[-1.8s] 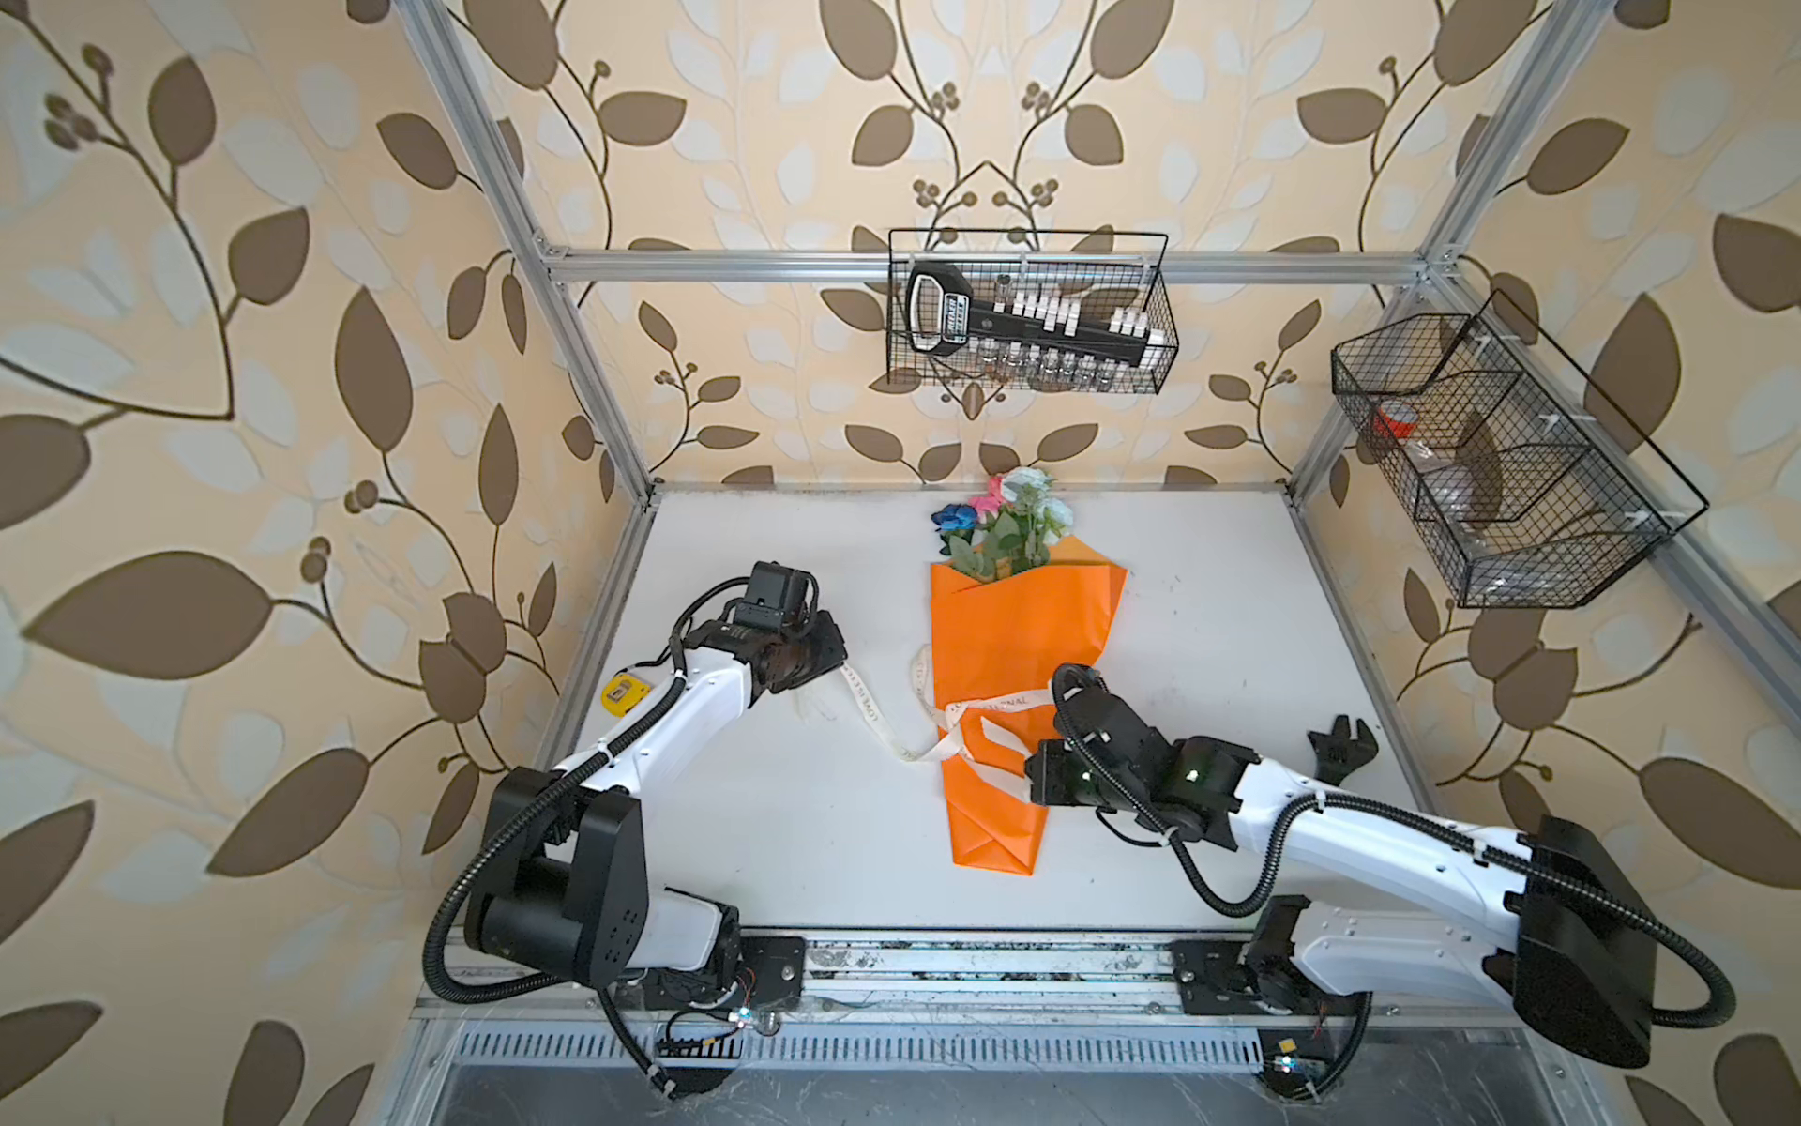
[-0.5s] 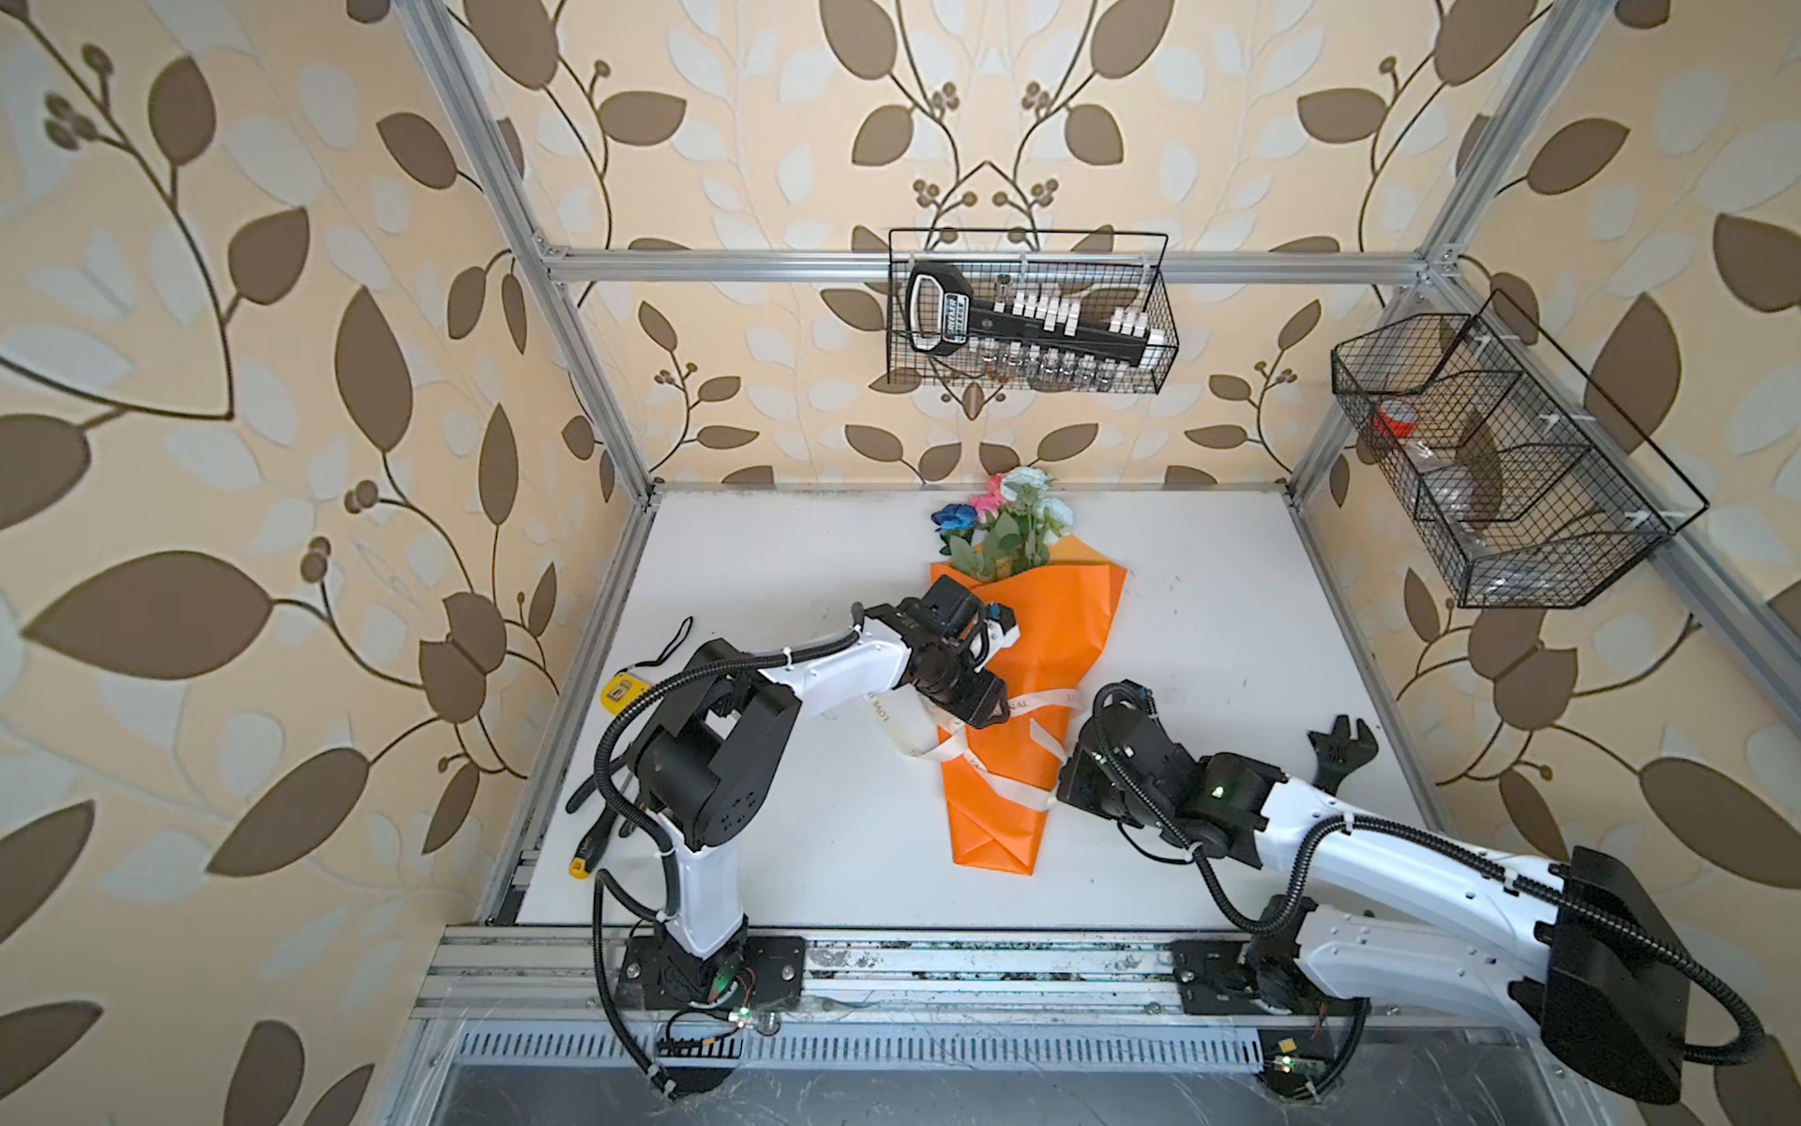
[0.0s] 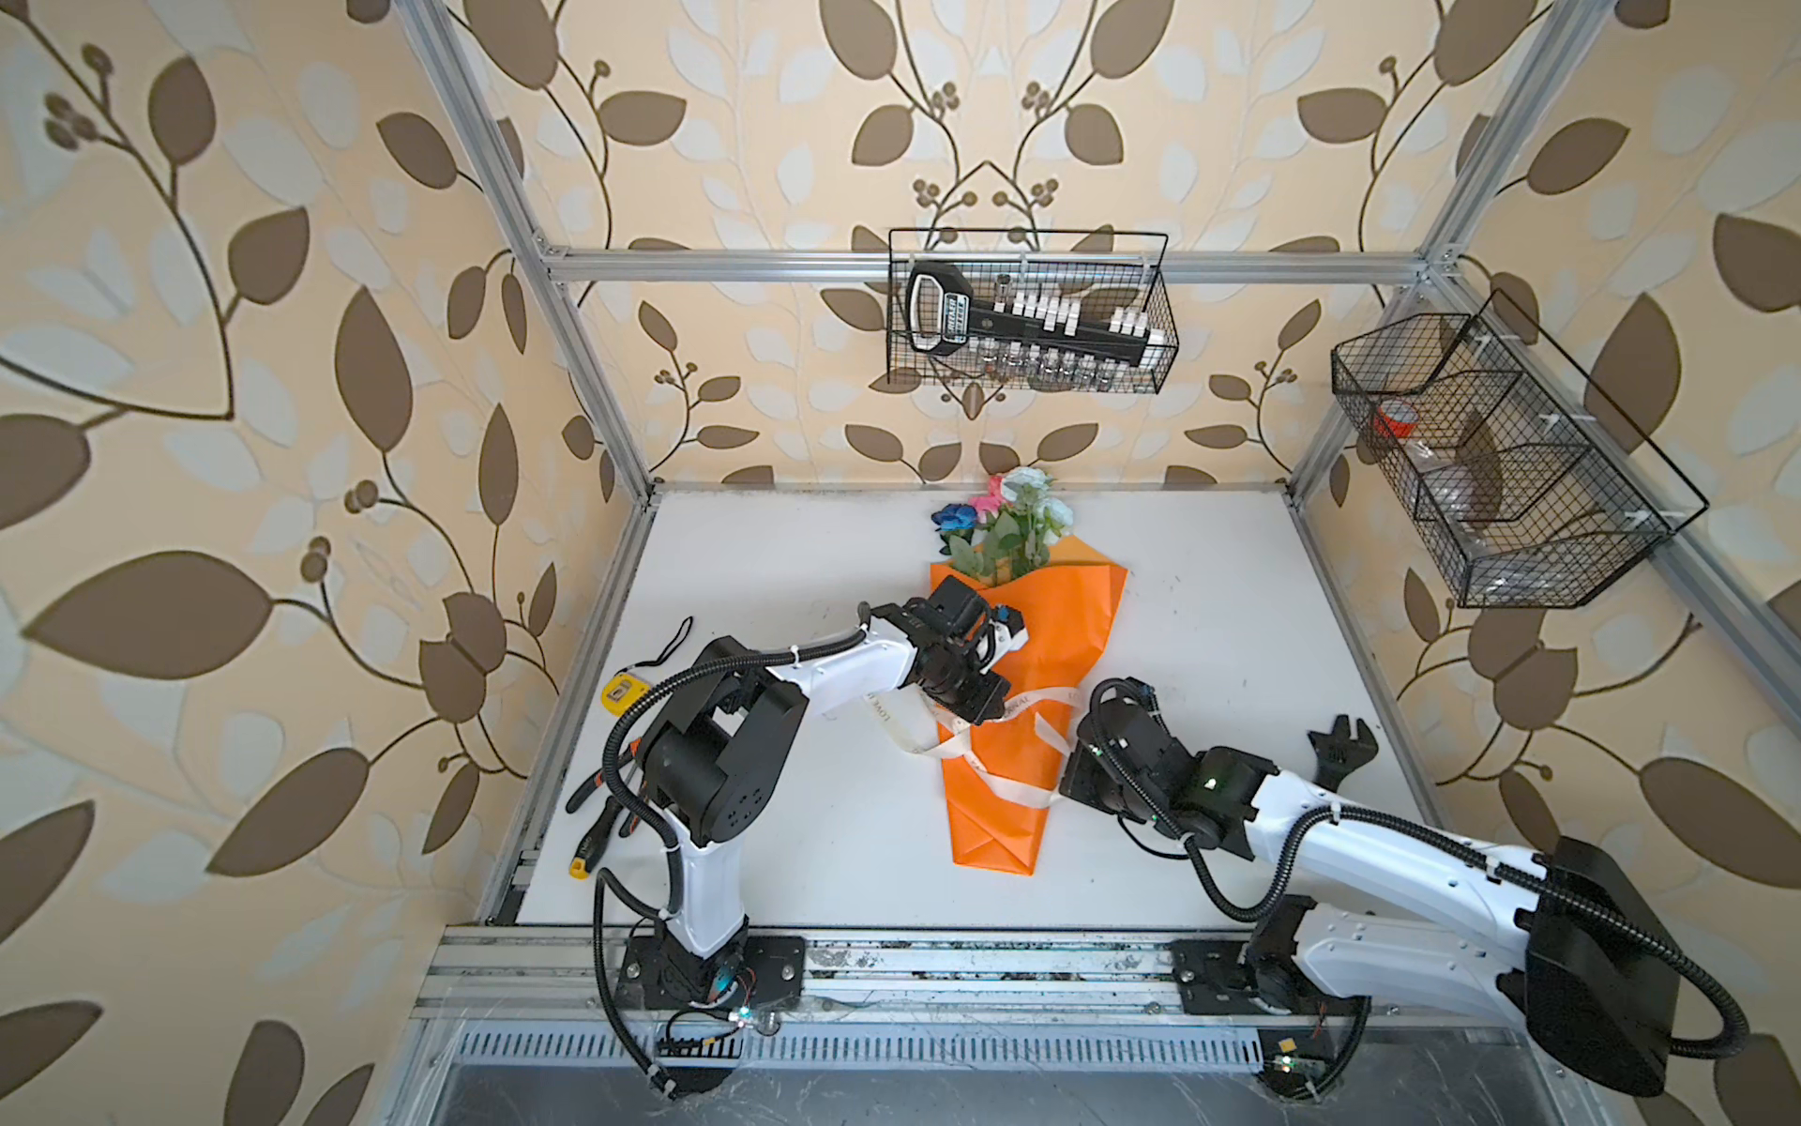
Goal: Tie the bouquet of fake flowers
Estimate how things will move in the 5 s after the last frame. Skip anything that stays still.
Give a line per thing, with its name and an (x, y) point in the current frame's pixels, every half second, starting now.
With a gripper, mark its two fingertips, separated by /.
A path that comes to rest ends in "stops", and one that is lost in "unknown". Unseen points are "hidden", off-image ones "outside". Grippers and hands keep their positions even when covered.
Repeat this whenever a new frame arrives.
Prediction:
robot's left gripper: (1002, 713)/(1003, 714) (1017, 694)/(1018, 695) (1022, 686)/(1023, 686) (1020, 705)/(1022, 705) (1020, 705)/(1022, 705) (1020, 705)/(1021, 706) (1019, 707)/(1021, 708) (1018, 710)/(1019, 710) (1018, 699)/(1019, 699) (1019, 678)/(1020, 678) (1012, 708)/(1013, 708)
robot's right gripper: (1069, 771)/(1070, 772) (1053, 717)/(1055, 717) (1025, 691)/(1055, 701) (1045, 708)/(1070, 715) (1058, 795)/(1112, 823) (1045, 788)/(1069, 811) (1047, 785)/(1050, 789) (1057, 783)/(1058, 784) (1034, 731)/(1035, 731) (1016, 665)/(1017, 666) (1013, 663)/(1015, 663)

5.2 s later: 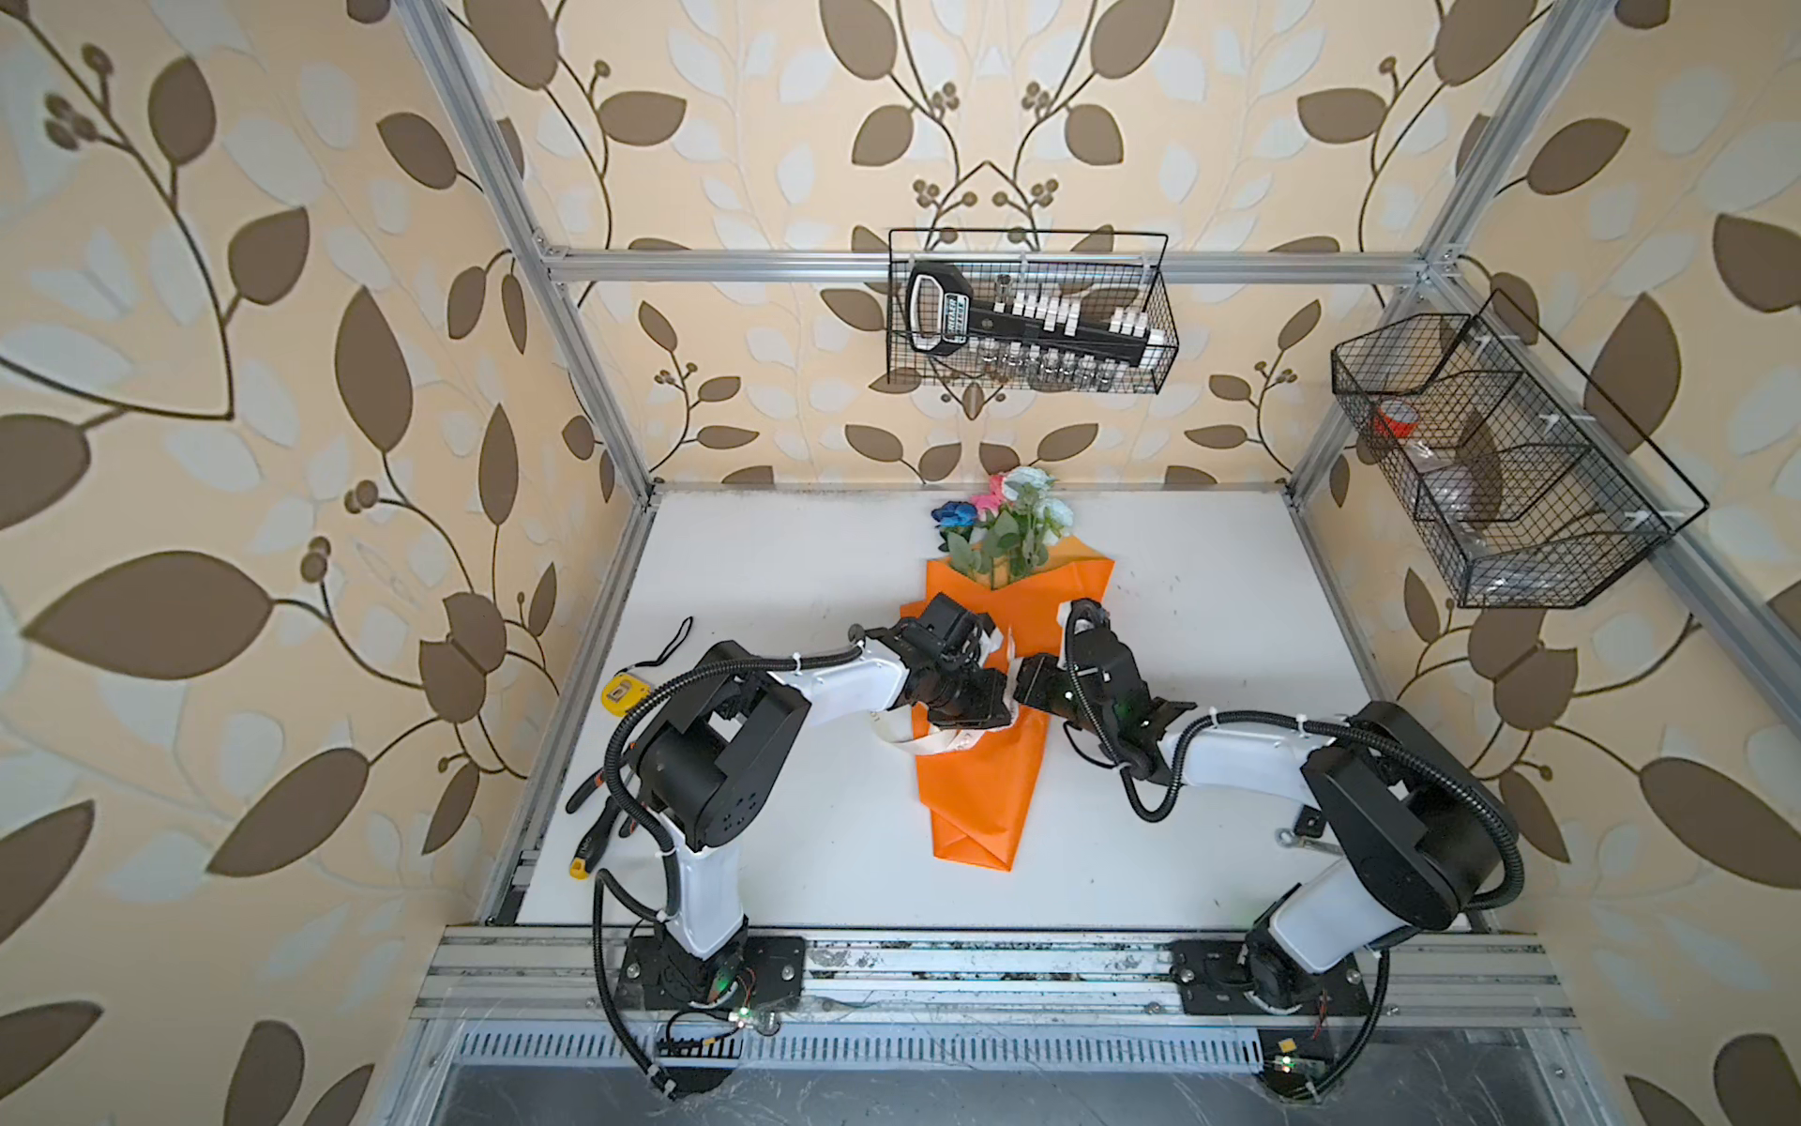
robot's left gripper: (1009, 720)/(1010, 720) (1006, 724)/(1007, 724) (1007, 728)/(1009, 728) (1010, 732)/(1011, 732) (1010, 732)/(1012, 732) (1013, 732)/(1014, 732) (1006, 725)/(1015, 725) (983, 707)/(1003, 706) (968, 733)/(971, 733) stops
robot's right gripper: (1014, 664)/(1015, 665) (1026, 690)/(1044, 696) (1026, 646)/(1044, 652) (1006, 667)/(1027, 673) (1003, 675)/(1015, 677) (999, 664)/(1001, 664) (996, 648)/(1001, 649) (985, 674)/(1001, 677) (983, 686)/(1003, 691) (963, 675)/(985, 678) (959, 667)/(979, 667)

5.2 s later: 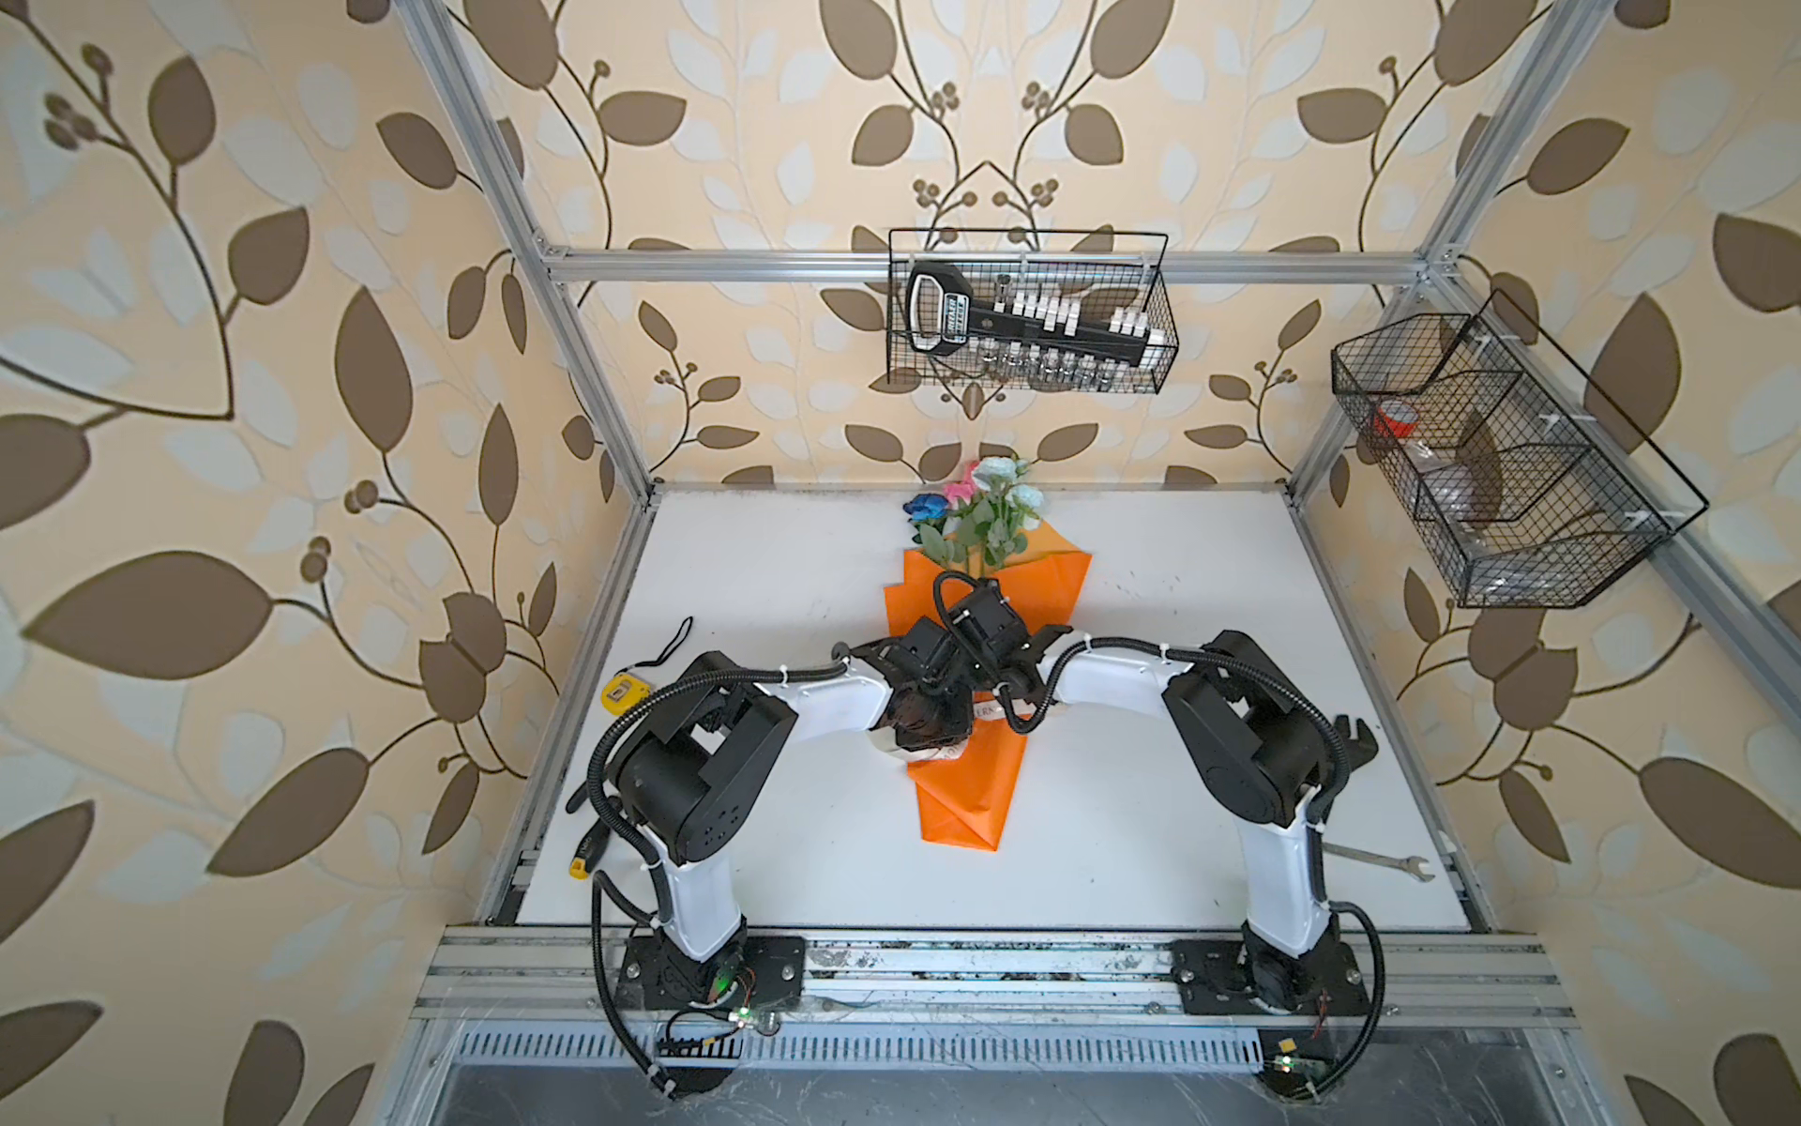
cream ribbon: (948, 726) (948, 721) (948, 730) (946, 736) (946, 738) (946, 719) (951, 703) (954, 698) (964, 688) stops
robot's left gripper: (964, 734)/(966, 734) (961, 731)/(963, 730) (942, 737)/(952, 735) (909, 726)/(931, 721) (913, 728)/(931, 723) (880, 727)/(909, 718) (836, 736)/(886, 712) (819, 680)/(855, 657) (845, 659)/(846, 658) (765, 668)/(766, 667) (716, 708)/(717, 706)
robot's right gripper: (959, 666)/(977, 666) (969, 666)/(976, 666) (973, 671)/(975, 670) (956, 679)/(964, 677) (951, 677)/(953, 677) (941, 646)/(943, 646) (970, 601)/(972, 601) (996, 599)/(998, 599) (1032, 583)/(1034, 583) (1159, 608)/(1160, 608) (1215, 637)/(1217, 638)

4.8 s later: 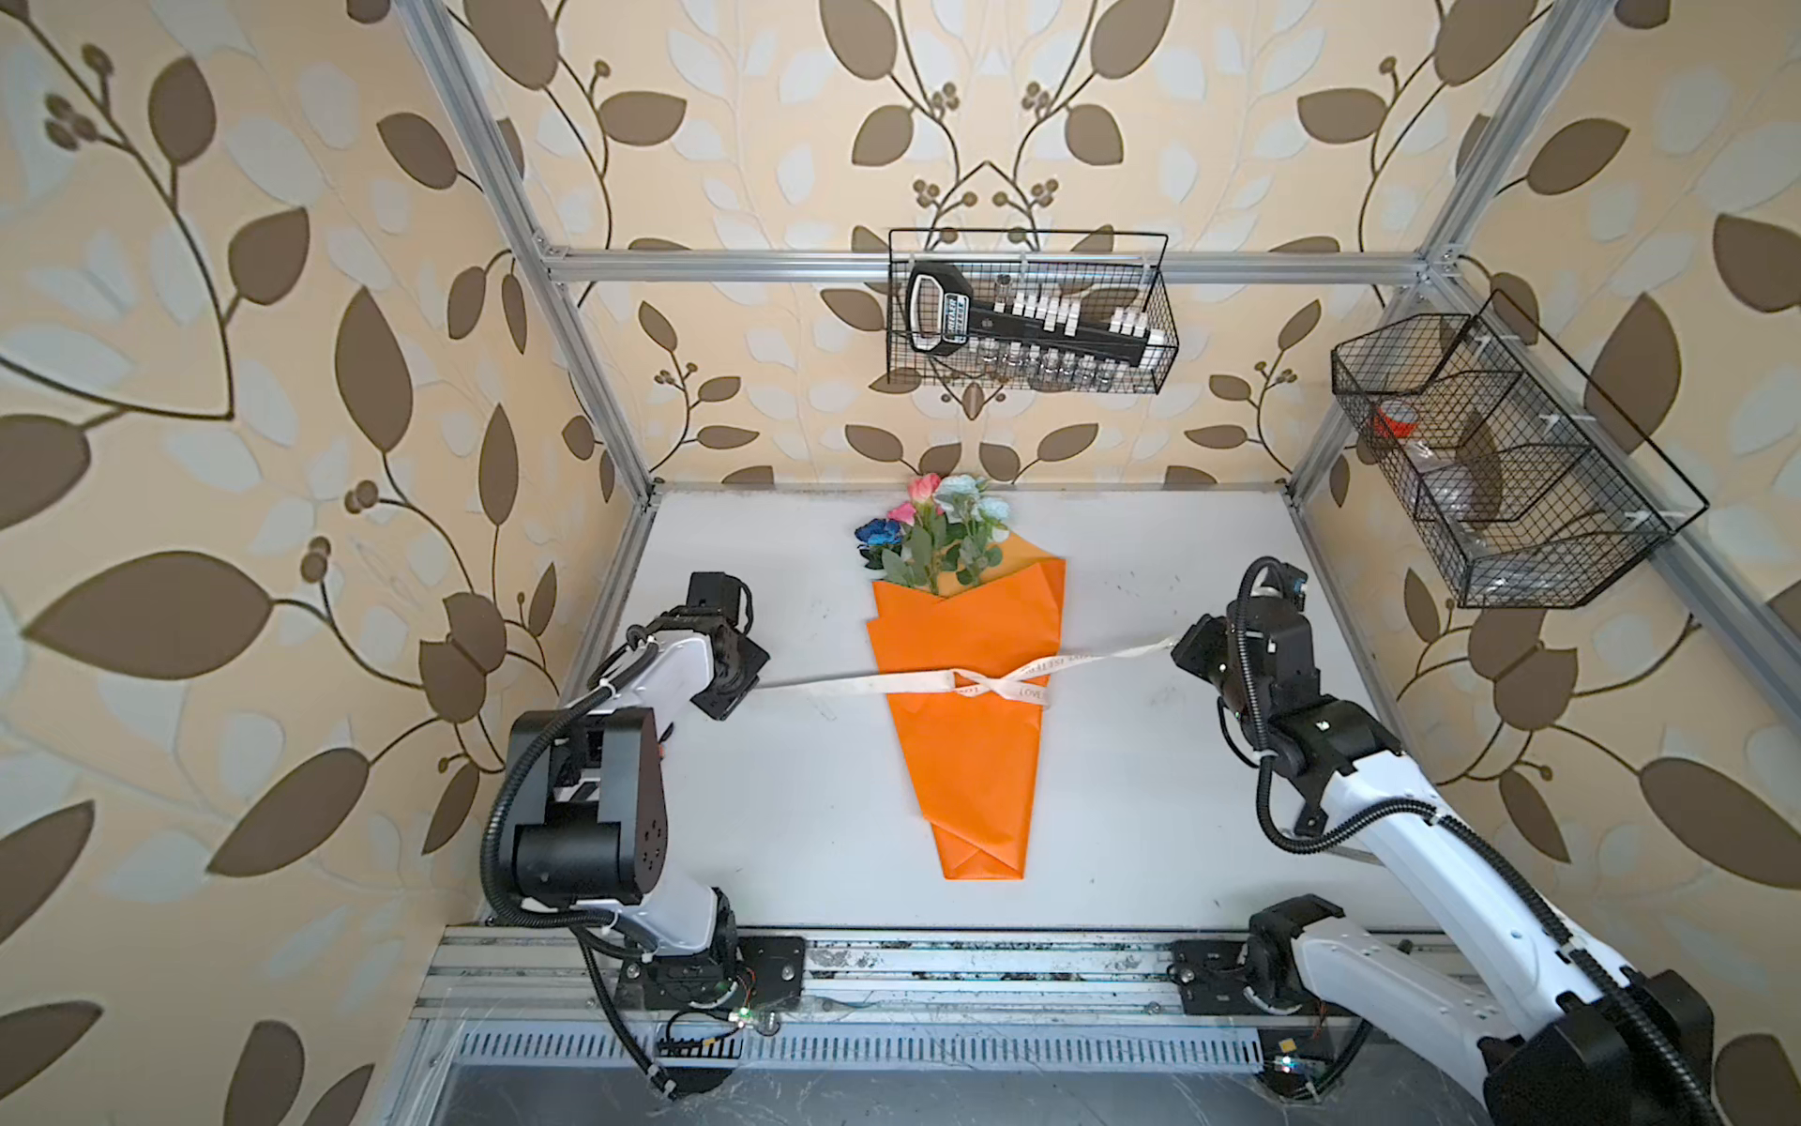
robot's left gripper: (736, 687)/(737, 686) (696, 735)/(697, 734) (668, 745)/(669, 744) (638, 738)/(638, 736) (596, 749)/(596, 747) (600, 744)/(600, 742) (738, 669)/(739, 668) (751, 702)/(794, 653) (876, 729)/(924, 696) (926, 719)/(964, 681) (924, 711)/(959, 673)
robot's right gripper: (1200, 623)/(1201, 624) (1259, 660)/(1261, 662) (1293, 678)/(1295, 680) (1345, 653)/(1346, 654) (1344, 654)/(1345, 656) (1345, 656)/(1346, 658) (1356, 650)/(1360, 655) (1297, 632)/(1335, 664) (1101, 685)/(1141, 684) (1050, 711)/(1089, 698) (1041, 696)/(1074, 677)

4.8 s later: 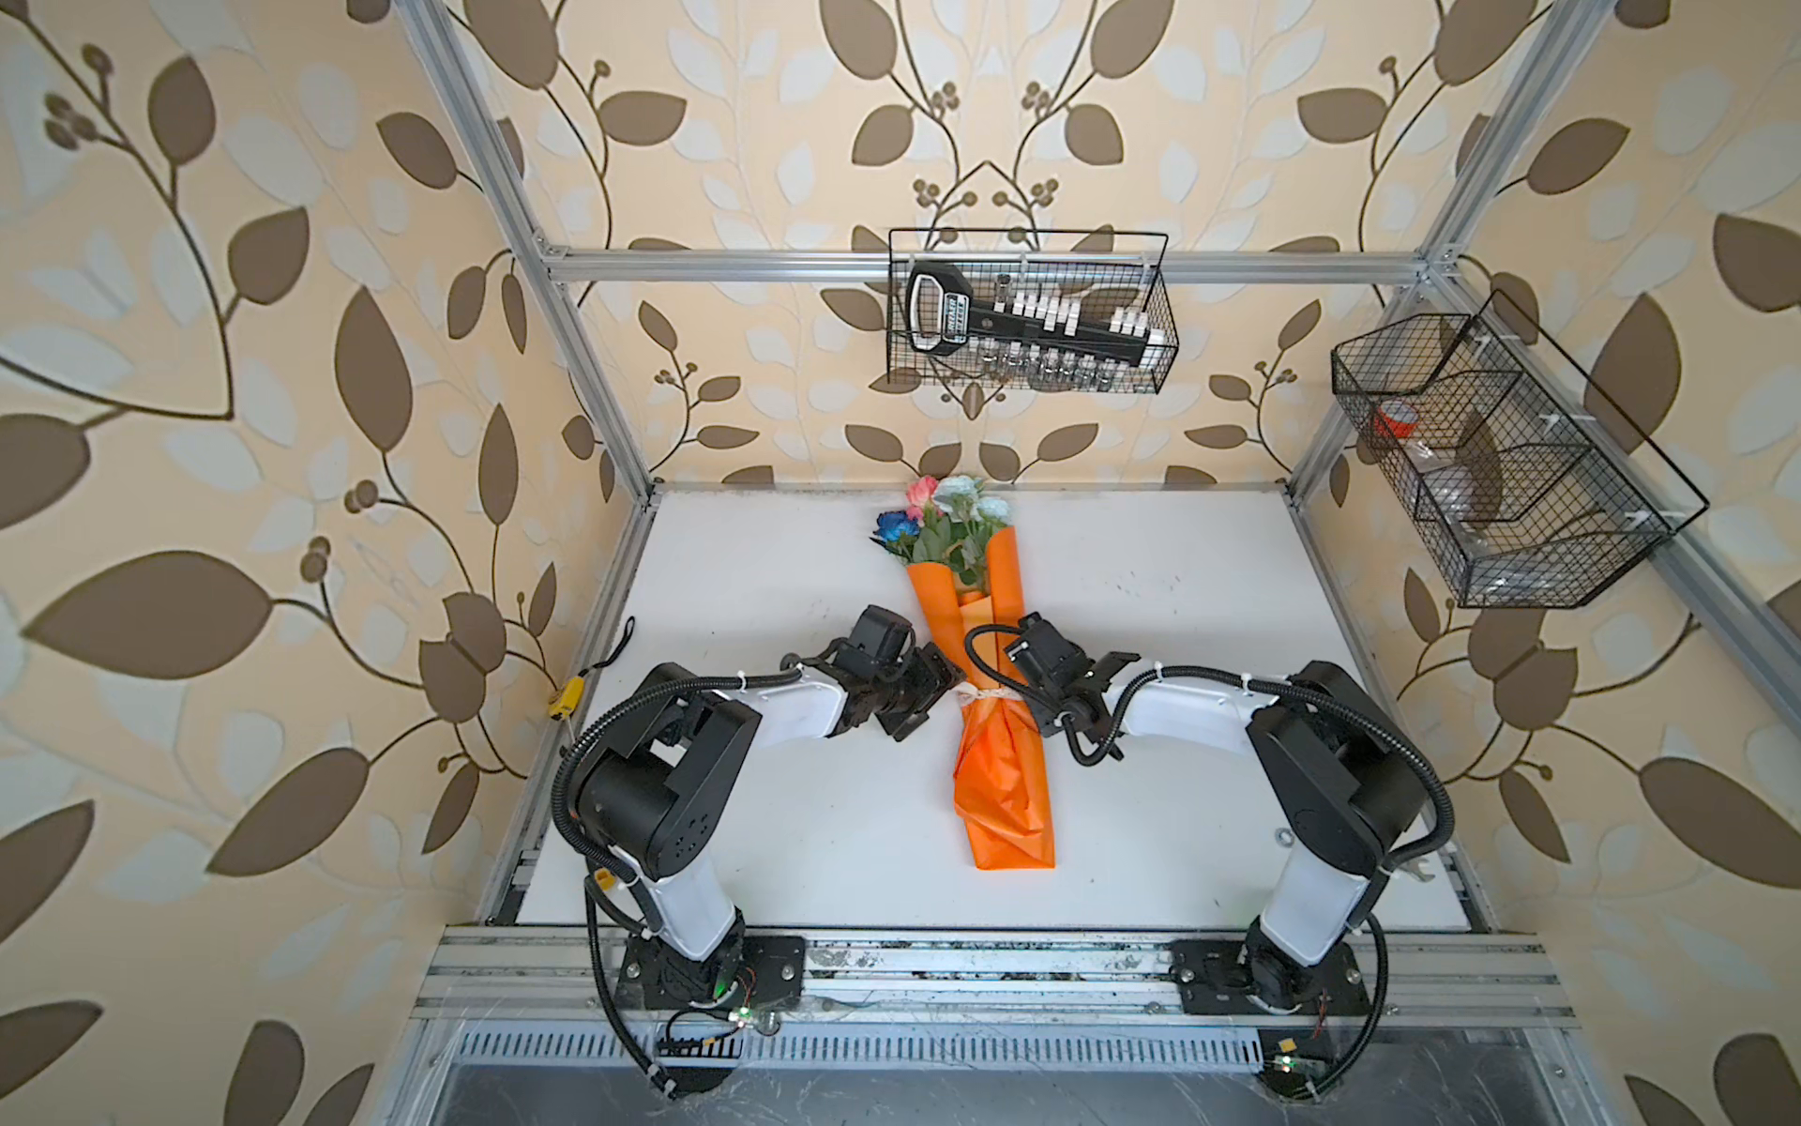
robot's left gripper: (928, 713)/(963, 676) (901, 710)/(939, 668) (882, 693)/(914, 654) (894, 679)/(896, 676) (917, 664)/(918, 663) (947, 640)/(948, 640) (956, 645)/(957, 644) (956, 643)/(957, 642) (964, 645)/(965, 644) (972, 654)/(973, 654) (974, 657)/(976, 657)
robot's right gripper: (1044, 702)/(1081, 685) (1032, 693)/(1034, 691) (1021, 700)/(1023, 699) (1034, 711)/(1036, 710) (988, 662)/(1000, 656) (946, 678)/(966, 662) (945, 676)/(947, 675) (950, 665)/(966, 654) (1146, 646)/(1194, 663) (1219, 714)/(1262, 751) (1236, 707)/(1240, 711)

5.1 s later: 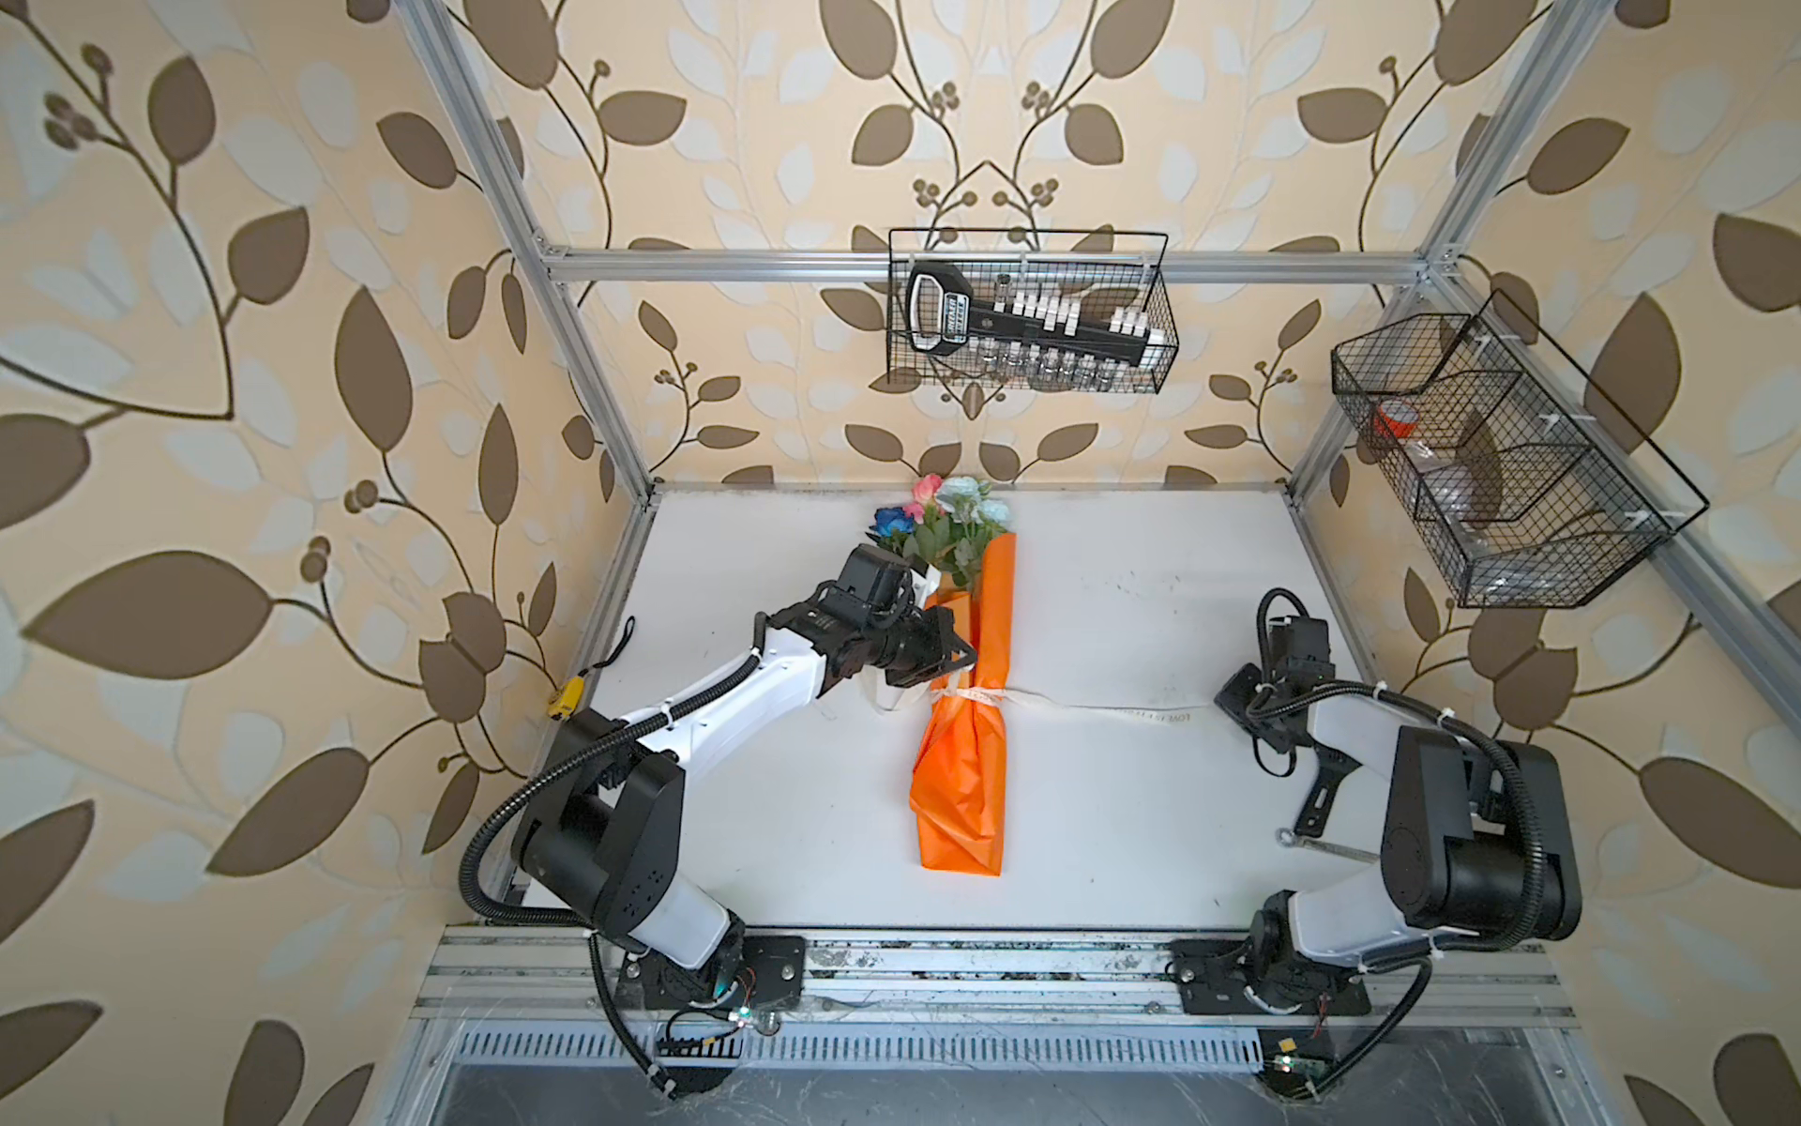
cream ribbon: (974, 692) (980, 678) (962, 671) (940, 685) (942, 698) stops
robot's left gripper: (974, 657)/(976, 657) (984, 665)/(986, 665) (1008, 685)/(1009, 685) (1006, 698)/(1007, 699) (1006, 706)/(1007, 707) (1006, 695)/(1008, 696) (994, 675)/(995, 675) (973, 667)/(975, 666) (979, 659)/(981, 658) (962, 654)/(964, 653) (941, 680)/(943, 680)
robot's right gripper: (1238, 709)/(1240, 711) (1136, 544)/(1138, 545) (907, 471)/(908, 471) (794, 571)/(795, 571) (810, 586)/(847, 565) (1007, 555)/(1057, 543) (1081, 662)/(1119, 657) (985, 747)/(1015, 731) (844, 788)/(872, 748) (811, 774)/(831, 723) (906, 770)/(933, 726)

